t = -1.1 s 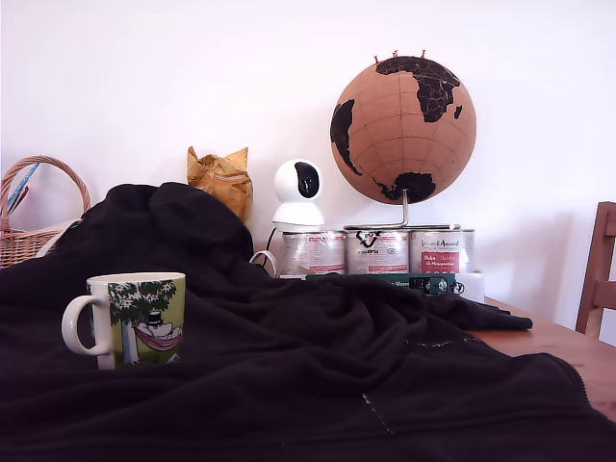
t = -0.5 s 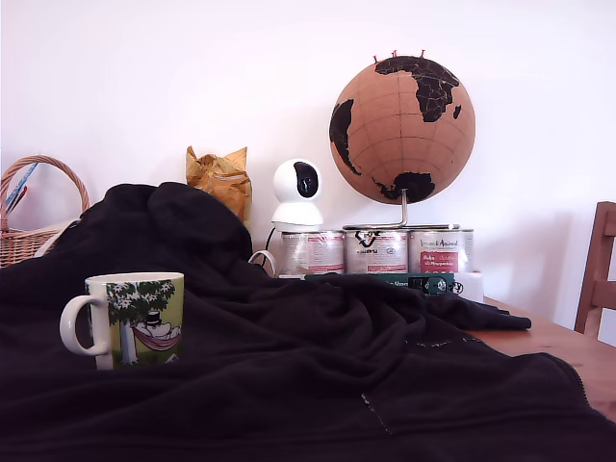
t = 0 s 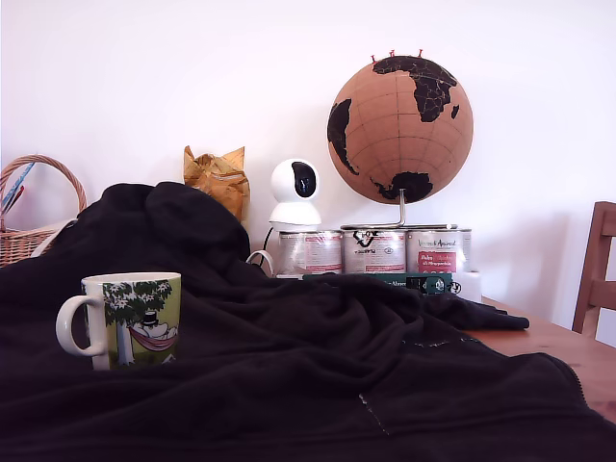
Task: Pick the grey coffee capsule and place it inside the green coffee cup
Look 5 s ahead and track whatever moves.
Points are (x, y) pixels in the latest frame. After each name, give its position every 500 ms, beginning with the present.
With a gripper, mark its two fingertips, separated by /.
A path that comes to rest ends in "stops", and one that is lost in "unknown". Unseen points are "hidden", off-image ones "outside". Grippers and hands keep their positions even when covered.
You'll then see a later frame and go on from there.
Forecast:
grey coffee capsule: hidden hidden hidden hidden hidden hidden (96, 218) (142, 228) hidden hidden hidden
gripper: outside outside outside outside outside outside/(1, 293) (98, 213)/(113, 208) (141, 250)/(156, 243) (123, 245)/(161, 231) (44, 87)/(71, 81) outside

